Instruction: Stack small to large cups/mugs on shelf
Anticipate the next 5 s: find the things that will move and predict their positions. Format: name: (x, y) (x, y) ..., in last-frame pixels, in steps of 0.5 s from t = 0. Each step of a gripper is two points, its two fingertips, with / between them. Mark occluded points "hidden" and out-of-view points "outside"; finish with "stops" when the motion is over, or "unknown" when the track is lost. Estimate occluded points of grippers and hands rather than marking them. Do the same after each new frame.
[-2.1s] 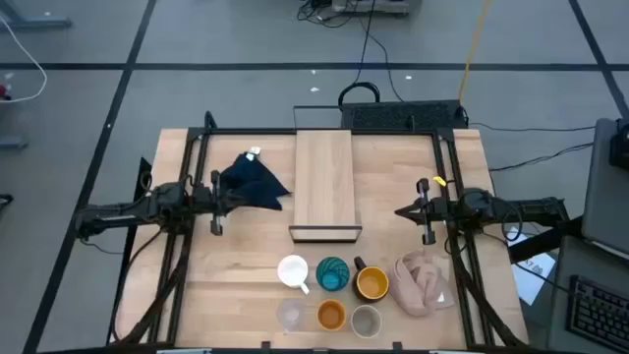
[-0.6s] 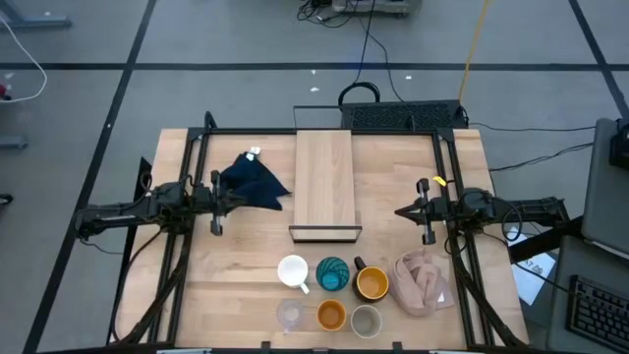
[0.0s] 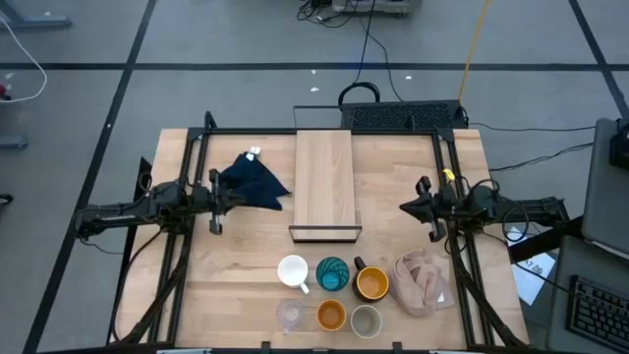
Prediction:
robot's left gripper: (247, 198)/(247, 200) (220, 171)/(218, 172) (209, 143)/(208, 145) (270, 175)/(268, 176) (265, 172)/(266, 174) (286, 212)/(287, 215) (296, 225)/(297, 227) (298, 234)/(300, 236) (319, 263)/(321, 265) (345, 257)/(347, 258) (344, 259)/(345, 260)
robot's right gripper: (398, 210)/(398, 210) (452, 165)/(452, 165) (482, 160)/(482, 160) (441, 170)/(441, 170) (407, 214)/(407, 214) (391, 214)/(391, 214) (389, 210)/(389, 210) (393, 223)/(393, 223) stops

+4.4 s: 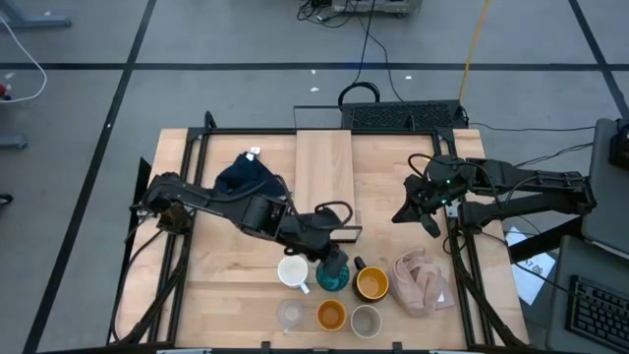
teal glass tumbler: (332, 274) (332, 274) (332, 274) (332, 274) (332, 274) (332, 274) (333, 276) (334, 279) (335, 282) (334, 274) (333, 257)
small orange cup: (331, 315) (331, 315) (331, 315) (331, 315) (331, 315) (331, 315) (331, 319) (331, 325) (331, 331) stops
robot's left gripper: (345, 259)/(346, 261) (344, 259)/(345, 260) (323, 260)/(331, 264) (318, 274)/(328, 278) (315, 264)/(324, 269) (312, 259)/(321, 265) (313, 261)/(322, 266) (313, 266)/(322, 271) (323, 268)/(323, 268) (324, 259)/(324, 259) (320, 243)/(320, 243)

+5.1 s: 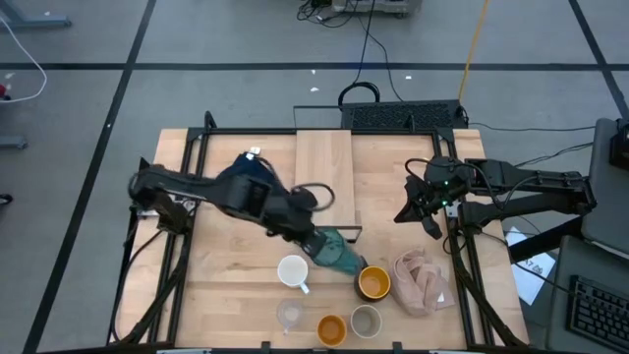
teal glass tumbler: (333, 253) (314, 218) (294, 185) (286, 165) (299, 165) (325, 185) (328, 197) (337, 210) (339, 215) (340, 218) (341, 222)
robot's left gripper: (317, 236)/(317, 236) (290, 193)/(290, 193) (274, 167)/(274, 167) (259, 147)/(259, 147) (282, 150)/(282, 150) (307, 169)/(307, 169) (310, 184)/(310, 184) (319, 190)/(319, 190) (322, 192)/(322, 192) (328, 191)/(328, 191) (324, 197)/(324, 198)
robot's right gripper: (394, 221)/(394, 221) (393, 218)/(393, 218) (391, 211)/(391, 211) (388, 207)/(388, 207) (378, 185)/(379, 183) (368, 195)/(370, 178) (367, 230)/(359, 210) (363, 231)/(354, 212) (367, 241)/(356, 222) (365, 245)/(354, 227) (365, 248)/(354, 230)

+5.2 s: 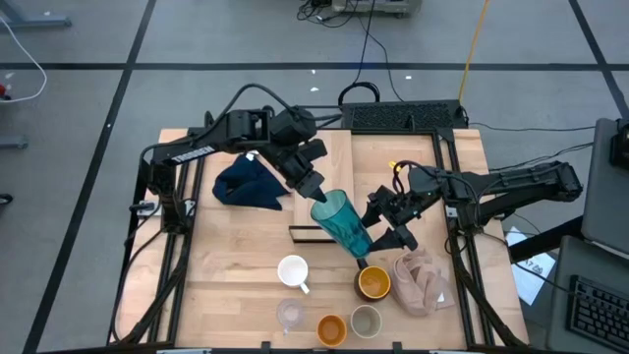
teal glass tumbler: (341, 223) (343, 224) (344, 224) (344, 225) (345, 226) (345, 226) (343, 210) (341, 172) (348, 139) (357, 125) (355, 135)
robot's left gripper: (323, 201)/(323, 201) (327, 202)/(327, 202) (327, 202)/(327, 202) (327, 202)/(327, 202) (327, 199)/(328, 200) (324, 195)/(328, 198) (299, 156)/(303, 158) (270, 125)/(273, 127) (264, 122)/(267, 124) (255, 114)/(257, 117) (250, 109)/(251, 111)
robot's right gripper: (366, 249)/(355, 232) (365, 251)/(353, 234) (365, 253)/(353, 239) (365, 253)/(353, 239) (364, 253)/(353, 239) (366, 254)/(354, 240) (362, 240)/(351, 225) (348, 199)/(344, 180) (346, 161)/(350, 142) (351, 149)/(359, 134) (352, 160)/(360, 145)

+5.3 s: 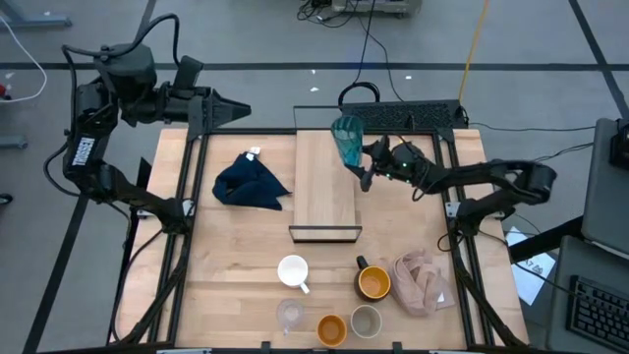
robot's left gripper: (250, 109)/(251, 111) (252, 109)/(251, 112) (253, 113)/(252, 116) (253, 119)/(252, 122) (253, 120)/(252, 122) (253, 120)/(252, 122) (253, 120)/(252, 122) (253, 126)/(252, 128) stops

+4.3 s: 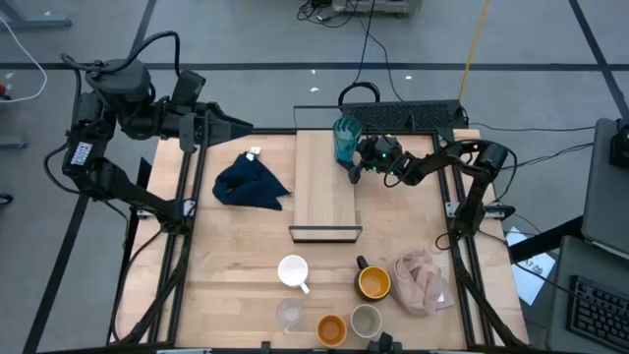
robot's left gripper: (253, 127)/(252, 130) (253, 127)/(252, 130) (253, 127)/(252, 130) (254, 127)/(252, 130) (254, 129)/(252, 132) (254, 129)/(252, 132) (254, 128)/(252, 132) (257, 131)/(256, 136) (284, 147)/(287, 152) (314, 170)/(317, 177) (327, 195)/(331, 202)
robot's right gripper: (339, 161)/(348, 148) (337, 165)/(345, 150) (337, 168)/(346, 150) (339, 169)/(348, 151) (341, 164)/(350, 146) (344, 170)/(352, 151) (353, 169)/(360, 149) (370, 169)/(374, 150) (388, 209)/(384, 198) (401, 240)/(401, 240) (404, 247)/(403, 246)

